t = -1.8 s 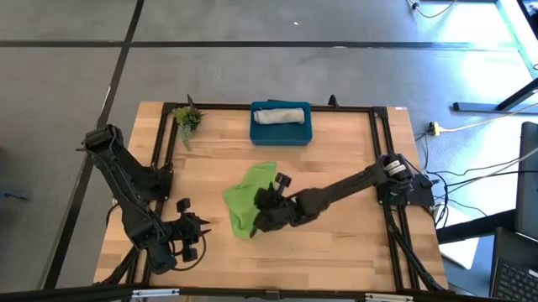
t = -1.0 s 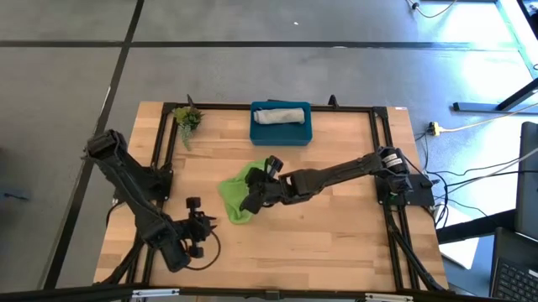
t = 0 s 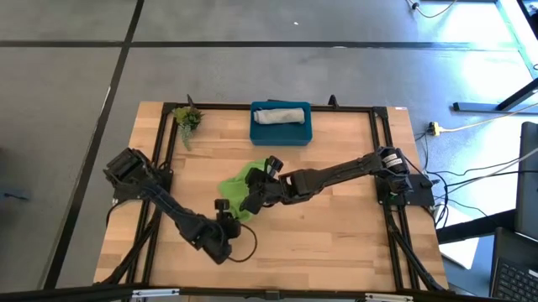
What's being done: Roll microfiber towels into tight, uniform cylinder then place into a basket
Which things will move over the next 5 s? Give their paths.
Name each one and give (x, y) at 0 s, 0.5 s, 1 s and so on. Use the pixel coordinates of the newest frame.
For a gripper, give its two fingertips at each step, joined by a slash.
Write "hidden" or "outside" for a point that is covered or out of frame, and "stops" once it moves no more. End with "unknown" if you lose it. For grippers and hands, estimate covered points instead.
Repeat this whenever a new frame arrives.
green microfiber towel: (245, 190) (245, 190) (244, 192) (240, 182) (241, 178) (245, 183) (256, 201) (259, 213) (261, 217) stops
robot's left gripper: (238, 219)/(238, 224) (240, 218)/(240, 218) (222, 207)/(222, 207) (215, 175)/(215, 175) (211, 140)/(211, 140) (216, 171)/(216, 171) (211, 209)/(211, 209) (213, 236)/(213, 236) (215, 241)/(215, 241) (216, 241)/(216, 241) (218, 237)/(218, 237)
robot's right gripper: (248, 178)/(248, 177) (249, 179)/(249, 178) (267, 193)/(267, 193) (279, 184)/(279, 184) (277, 153)/(277, 153) (276, 163)/(276, 163) (285, 215)/(285, 214) (286, 237)/(286, 237) (279, 251)/(280, 247) (249, 264)/(247, 254) (242, 263)/(239, 254)

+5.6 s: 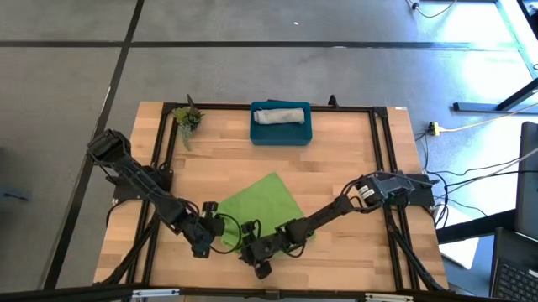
robot's left gripper: (221, 234)/(221, 234) (221, 234)/(221, 234) (220, 236)/(220, 236) (212, 243)/(212, 243) (214, 241)/(214, 241) (219, 236)/(219, 236) (218, 235)/(218, 237) (212, 230)/(211, 234) (195, 210)/(197, 213) (194, 209)/(196, 213) (195, 215)/(195, 215)
robot's right gripper: (238, 258)/(235, 250) (237, 260)/(234, 252) (239, 255)/(237, 247) (242, 251)/(241, 246) (245, 243)/(245, 243) (251, 237)/(251, 237) stops

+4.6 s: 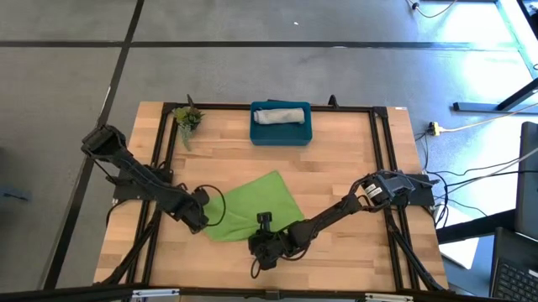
green microfiber towel: (256, 211) (255, 211) (255, 206) (247, 195) (243, 166) (243, 159) (243, 171) (243, 191) (242, 200) (244, 196) (246, 189)
robot's left gripper: (194, 210)/(196, 213) (197, 217)/(197, 217) (204, 201)/(204, 201) (204, 177)/(204, 177) (201, 144)/(201, 144) (190, 127)/(190, 127) (190, 178)/(190, 178) (193, 224)/(193, 224) (189, 233)/(189, 233) (198, 204)/(198, 204) (208, 181)/(208, 181)
robot's right gripper: (251, 237)/(251, 237) (252, 235)/(252, 235) (258, 224)/(258, 224) (270, 193)/(270, 193) (277, 152)/(277, 152) (275, 130)/(275, 130) (278, 196)/(278, 196) (275, 247)/(275, 247) (274, 255)/(274, 255) (275, 219)/(275, 219) (281, 194)/(281, 194)

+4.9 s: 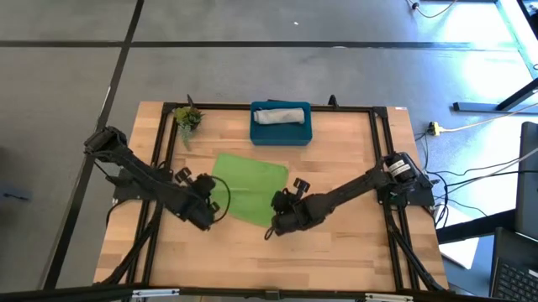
robot's left gripper: (207, 186)/(207, 186) (211, 166)/(211, 166) (218, 158)/(218, 158) (218, 152)/(219, 154) (218, 159)/(221, 161) (208, 179)/(210, 181) (205, 176)/(207, 179) (212, 171)/(214, 173) (223, 173)/(224, 176) (228, 189)/(229, 192) (223, 189)/(224, 192)
robot's right gripper: (281, 198)/(281, 198) (281, 180)/(281, 180) (284, 172)/(284, 172) (282, 171)/(286, 166) (276, 180)/(282, 171) (273, 188)/(279, 179) (269, 205)/(274, 196) (267, 220)/(271, 211) (258, 216)/(261, 205) (270, 199)/(276, 190) (268, 212)/(273, 203)

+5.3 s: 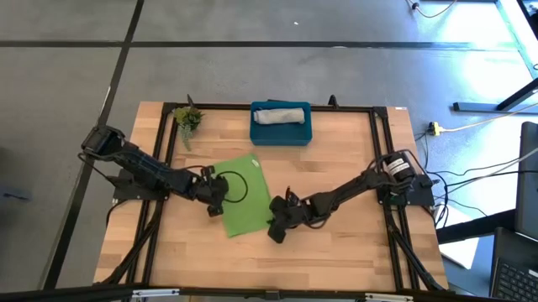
robot's left gripper: (223, 191)/(223, 194) (229, 192)/(229, 195) (231, 197)/(231, 200) (227, 198)/(227, 202) (226, 190)/(227, 193) (228, 196)/(228, 199) (221, 210)/(220, 214) stops
robot's right gripper: (267, 221)/(271, 212) (264, 228)/(268, 218) (258, 213)/(263, 203) (266, 213)/(271, 204) (261, 226)/(266, 217) (260, 233)/(261, 221) (260, 247)/(259, 235) (260, 240)/(259, 230) (259, 232)/(259, 232) (250, 218)/(250, 218) (242, 201)/(242, 200)

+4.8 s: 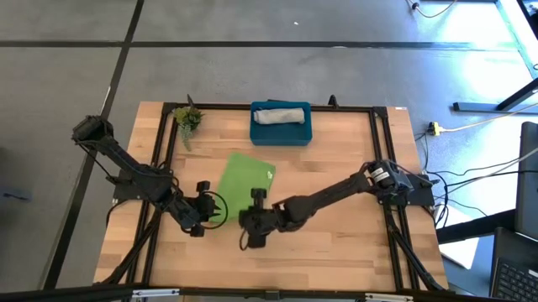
green microfiber towel: (245, 191) (246, 186) (248, 181) (248, 182) (249, 182) (249, 183) (249, 185) (247, 201) (246, 205) stops
robot's left gripper: (220, 211)/(220, 215) (220, 213)/(219, 216) (219, 214)/(218, 218) (219, 214)/(218, 218) (221, 210)/(221, 213) (226, 190)/(226, 193) (224, 198)/(225, 201) (216, 217)/(217, 221) (217, 215)/(218, 218) (220, 220)/(220, 223) (221, 219)/(220, 224)
robot's right gripper: (241, 214)/(241, 214) (251, 187)/(251, 187) (265, 180)/(265, 180) (265, 178)/(266, 177) (260, 179)/(266, 171) (254, 195)/(259, 186) (256, 208)/(260, 199) (258, 229)/(260, 219) (255, 231)/(257, 220) (251, 229)/(252, 219) (248, 233)/(248, 221)

